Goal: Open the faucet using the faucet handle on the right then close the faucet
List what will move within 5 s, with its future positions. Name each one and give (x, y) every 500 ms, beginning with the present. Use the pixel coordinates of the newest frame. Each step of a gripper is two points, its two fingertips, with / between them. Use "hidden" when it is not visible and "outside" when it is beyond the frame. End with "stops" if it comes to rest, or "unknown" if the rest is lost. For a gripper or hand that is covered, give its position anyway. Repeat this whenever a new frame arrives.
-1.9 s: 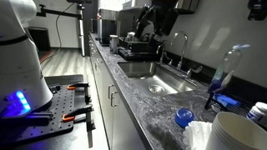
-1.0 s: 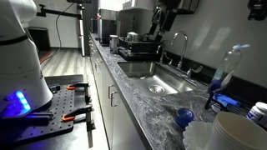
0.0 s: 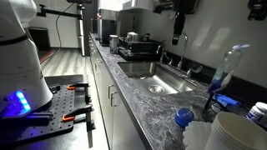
gripper: (175, 45)/(176, 38) (178, 47)/(180, 40) (186, 51)/(188, 44) (186, 53)/(188, 46) (188, 57)/(191, 49) (197, 60)/(198, 53) (198, 63)/(199, 55) (198, 69)/(199, 62) (199, 72)/(200, 66) stops

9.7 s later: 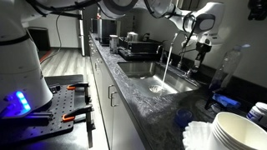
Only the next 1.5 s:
gripper: (197, 70)/(198, 68) (203, 68)/(204, 66) (217, 60)/(218, 58) (208, 57)/(209, 55)

